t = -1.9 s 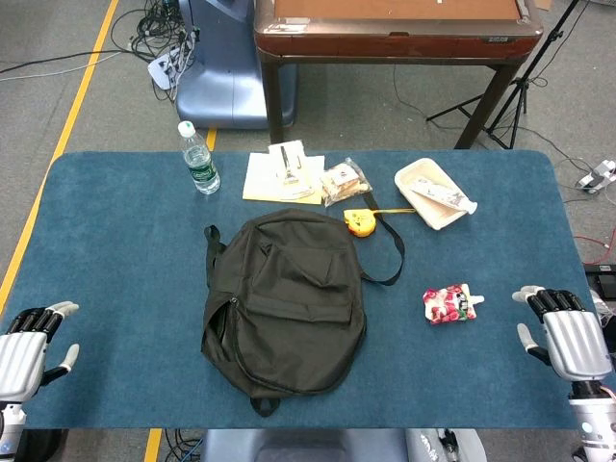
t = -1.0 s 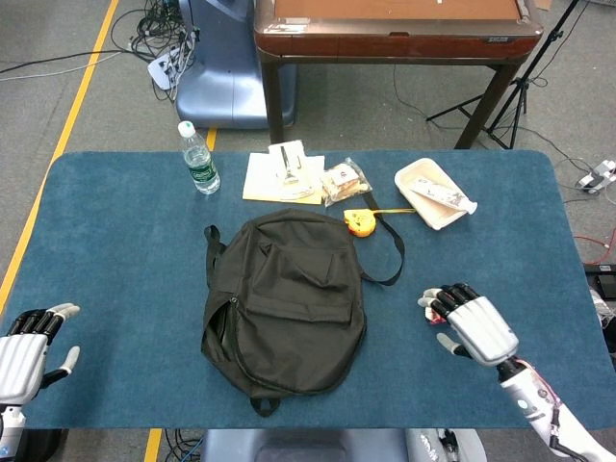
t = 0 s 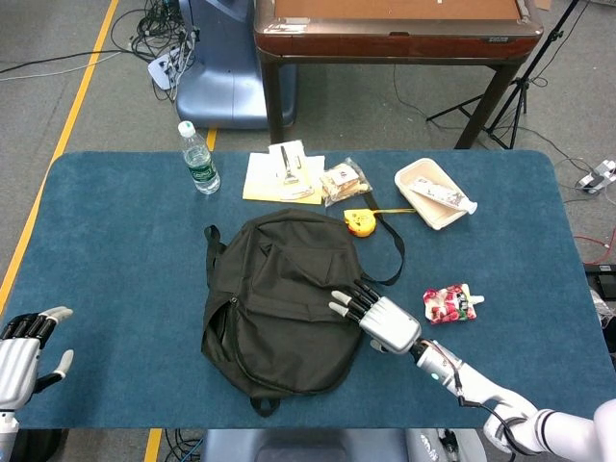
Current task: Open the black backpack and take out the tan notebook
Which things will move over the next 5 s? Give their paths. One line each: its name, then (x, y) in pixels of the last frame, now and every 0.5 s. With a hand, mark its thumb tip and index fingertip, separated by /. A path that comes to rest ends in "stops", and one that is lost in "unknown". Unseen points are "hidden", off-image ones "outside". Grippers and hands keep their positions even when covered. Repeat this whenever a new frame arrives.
left robot hand: (70, 351)/(72, 312) (69, 354)/(70, 315) (68, 355)/(69, 316) (70, 356)/(71, 316) (71, 356)/(73, 316) (74, 352)/(76, 312) (91, 338)/(98, 302) (132, 327)/(143, 299) (183, 333)/(195, 319) (226, 342)/(240, 329) (226, 340)/(261, 316)
right robot hand: (372, 343)/(330, 305) (350, 351)/(304, 317) (338, 362)/(289, 328) (335, 356)/(288, 322) (330, 352)/(296, 329) (325, 345)/(310, 340) (325, 316)/(315, 311) (333, 278)/(336, 262) (346, 269)/(352, 253) (345, 268)/(351, 252) (346, 264)/(352, 248)

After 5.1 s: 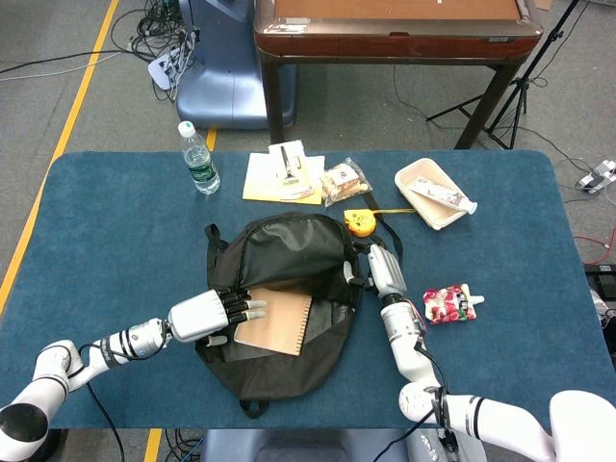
tan spiral notebook: (275, 316) (275, 316) (275, 316) (277, 315) (282, 312) (285, 310) (286, 312) (284, 319) (259, 327) (208, 296) (183, 270)
left robot hand: (226, 340)/(265, 314) (228, 335)/(270, 309) (231, 334)/(273, 307) (236, 334)/(280, 306) (243, 333)/(285, 303) (250, 330)/(281, 306) (257, 324)/(273, 312) (256, 321)/(268, 313) (238, 307)/(257, 310) (182, 260)/(203, 269) (152, 229)/(177, 239)
right robot hand: (346, 263)/(352, 247) (345, 264)/(351, 248) (345, 265)/(351, 249) (347, 265)/(352, 249) (350, 264)/(355, 248) (352, 262)/(358, 247) (355, 261)/(361, 246) (358, 262)/(364, 246) (358, 266)/(364, 249) (340, 290)/(335, 270) (350, 359)/(309, 302)

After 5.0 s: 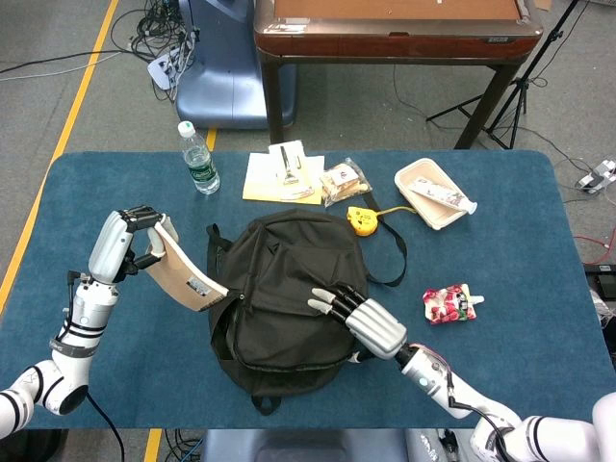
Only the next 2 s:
tan spiral notebook: (183, 270) (226, 275) (257, 287) (265, 290) (265, 290)
left robot hand: (152, 229)/(177, 239) (215, 233)/(231, 238) (267, 265)/(282, 237) (202, 251)/(202, 201) (105, 291)/(97, 246)
right robot hand: (350, 359)/(309, 302) (376, 320)/(360, 260) (401, 301)/(398, 237) (449, 305)/(426, 229) (465, 304)/(463, 258)

